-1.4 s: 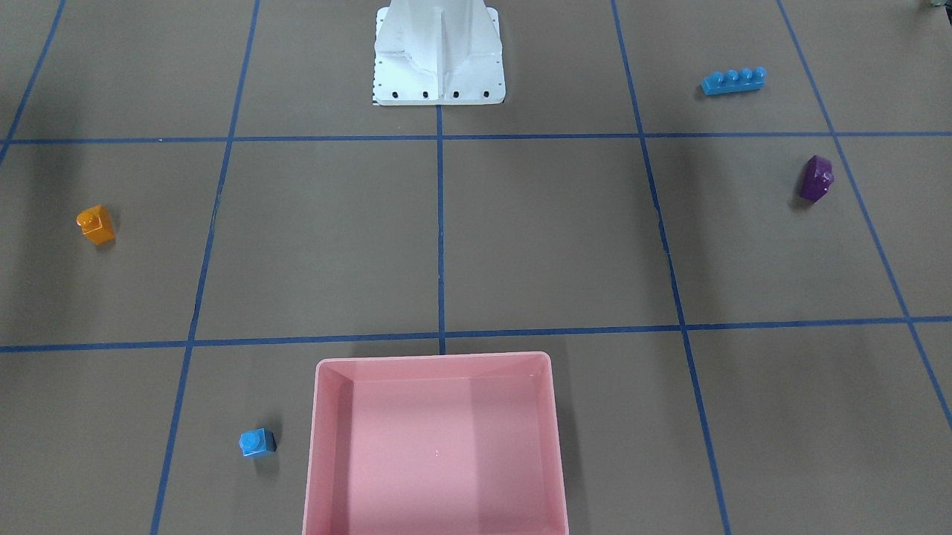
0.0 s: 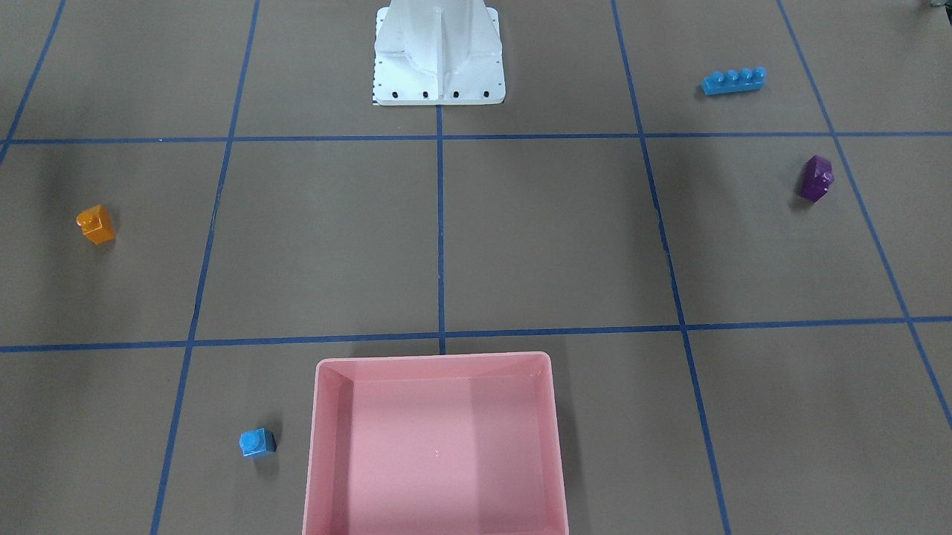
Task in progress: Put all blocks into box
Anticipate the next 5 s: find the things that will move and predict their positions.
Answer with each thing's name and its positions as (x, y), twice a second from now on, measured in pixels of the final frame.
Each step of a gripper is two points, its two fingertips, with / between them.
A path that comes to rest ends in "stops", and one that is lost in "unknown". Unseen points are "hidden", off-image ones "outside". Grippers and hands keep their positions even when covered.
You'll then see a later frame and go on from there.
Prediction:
orange block: (95, 224) (95, 224) (95, 224) (93, 225) (88, 227) (96, 243) (172, 328) (248, 413) (295, 419) (338, 413) (380, 407)
robot's right gripper: outside (56, 211)/outside (96, 220)/(39, 246) (119, 226)/(71, 248) (112, 222)/(92, 231) (106, 239)/(86, 247) (166, 317)/(142, 327) (269, 408)/(241, 416) (353, 444)/(325, 449) (389, 423)/(333, 430) (367, 417)/(295, 427)

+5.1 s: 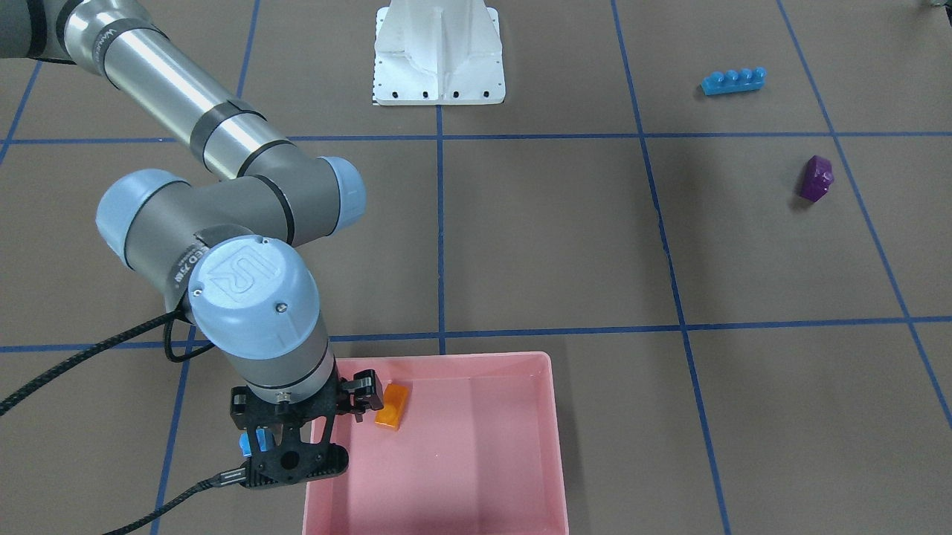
purple block: (815, 178) (815, 178) (815, 178) (815, 178) (815, 178) (809, 180) (803, 183) (786, 188) (719, 209) (631, 291) (544, 373)
robot's left gripper: outside outside/(903, 180) (905, 197)/(857, 173) (882, 186)/(838, 163) (855, 187)/(811, 167) (840, 189)/(801, 171) (822, 188)/(806, 180) (795, 190)/(777, 185) (729, 215)/(709, 214) (630, 279)/(607, 283) (548, 380)/(522, 389)
robot's right gripper: (354, 415)/(280, 426) (269, 388)/(193, 403) (154, 320)/(77, 336) (104, 261)/(26, 277) (95, 252)/(18, 268) (96, 253)/(19, 269) (98, 254)/(21, 269) (106, 271)/(29, 286) (117, 302)/(40, 318) (128, 352)/(56, 370) (141, 362)/(69, 380)

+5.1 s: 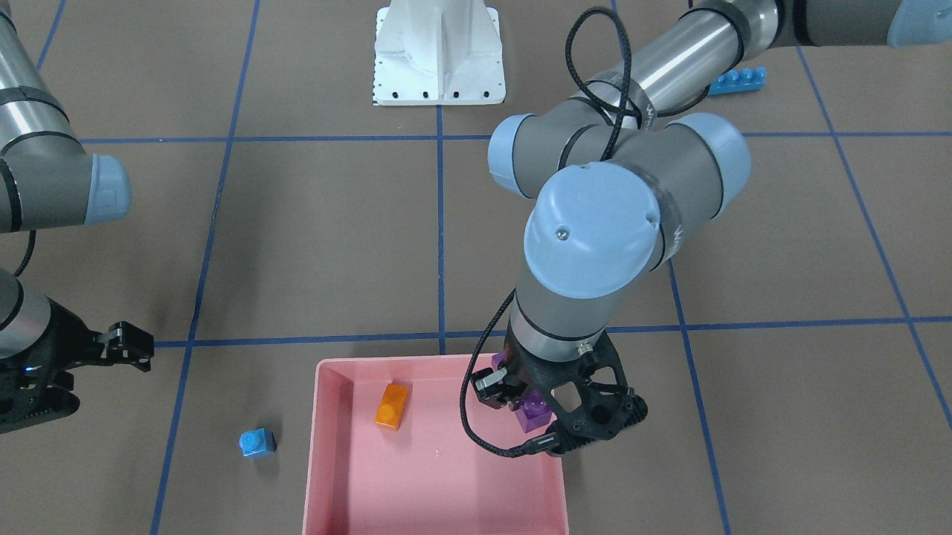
purple block: (522, 394) (518, 400) (514, 406) (509, 412) stops
small blue block: (257, 443) (257, 443) (257, 443) (257, 443) (256, 442) (255, 442) (253, 455) (252, 477) (252, 499) (335, 493) (344, 488)
robot's left gripper: (539, 393)/(514, 402) (532, 397)/(493, 411) (602, 400)/(529, 410) (806, 404)/(738, 396) (843, 386)/(777, 374) (842, 384)/(776, 372) (842, 382)/(776, 371) (858, 336)/(795, 323) (859, 313)/(797, 301) (858, 312)/(796, 300) (858, 302)/(797, 290)
robot's right gripper: (146, 366)/(75, 384) (181, 389)/(109, 407) (212, 414)/(141, 431) (263, 435)/(198, 447) (277, 435)/(216, 445) (272, 439)/(231, 445) (261, 442)/(238, 446) (208, 476)/(183, 479) (265, 497)/(240, 493) (356, 492)/(330, 486) (350, 487)/(283, 478)

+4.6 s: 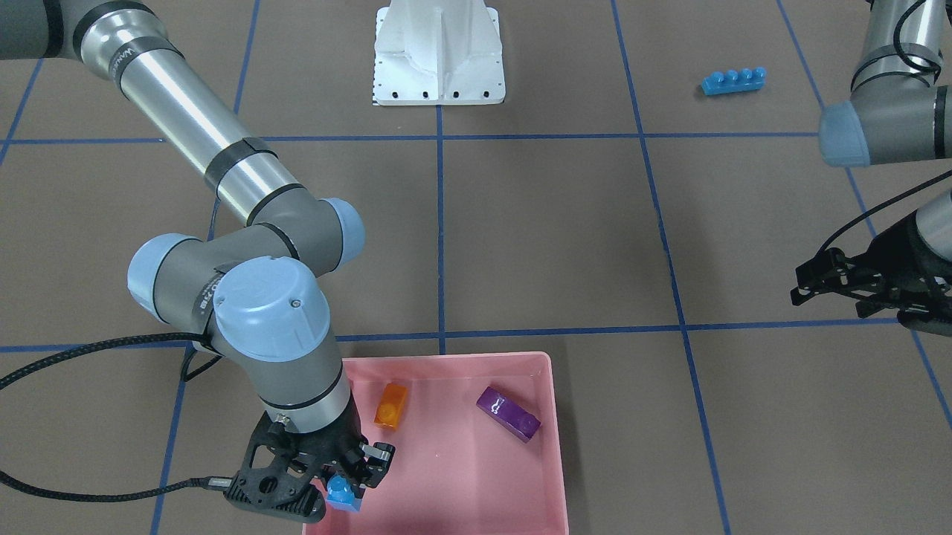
long blue four-stud block: (733, 82) (733, 82) (733, 82) (733, 82) (733, 82) (733, 82) (733, 82) (731, 80) (727, 78) (724, 77) (714, 86)
robot's left gripper: (858, 312)/(796, 300) (858, 298)/(797, 285) (850, 233)/(792, 220) (803, 164)/(749, 147) (772, 127)/(725, 108) (764, 98)/(724, 77) (754, 82)/(719, 59) (747, 80)/(716, 60) (743, 86)/(715, 67) (733, 87)/(715, 74) (725, 86)/(712, 78)
robot's right gripper: (359, 491)/(331, 485) (345, 486)/(274, 477) (260, 445)/(179, 443) (120, 330)/(37, 336) (62, 241)/outside (53, 226)/outside stops

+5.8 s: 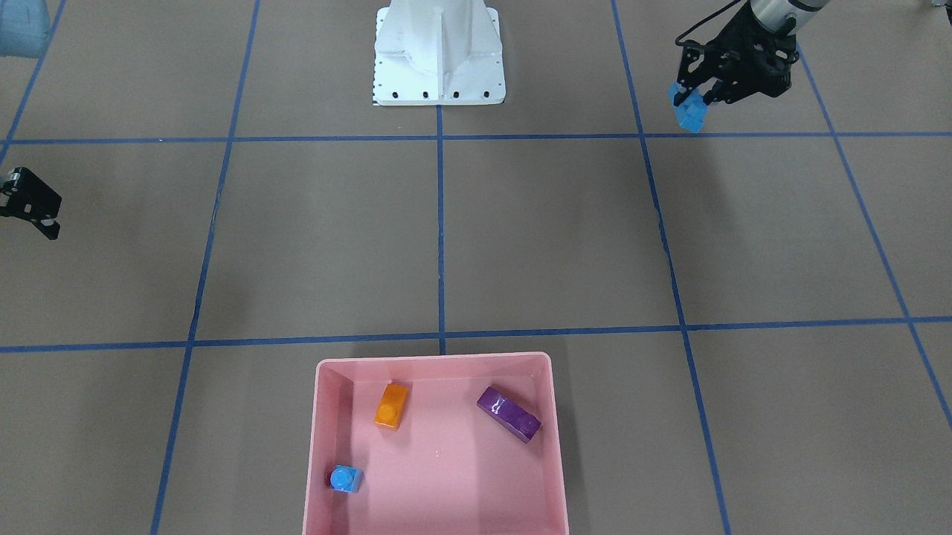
long blue four-stud block: (689, 107) (629, 214) (570, 322) (523, 408) (496, 453) (482, 460) stops
robot's left gripper: (690, 114)/(673, 107) (640, 178)/(619, 173) (578, 294)/(552, 291) (526, 419)/(499, 421) (519, 430)/(470, 437) (526, 401)/(455, 405) (588, 345)/(521, 338) (684, 290)/(624, 272) (810, 257)/(753, 233) (848, 250)/(791, 223) (848, 248)/(791, 221)
robot's right gripper: (54, 235)/outside (54, 235)/outside (55, 234)/outside (59, 231)/outside (59, 226)/outside outside outside outside outside outside outside

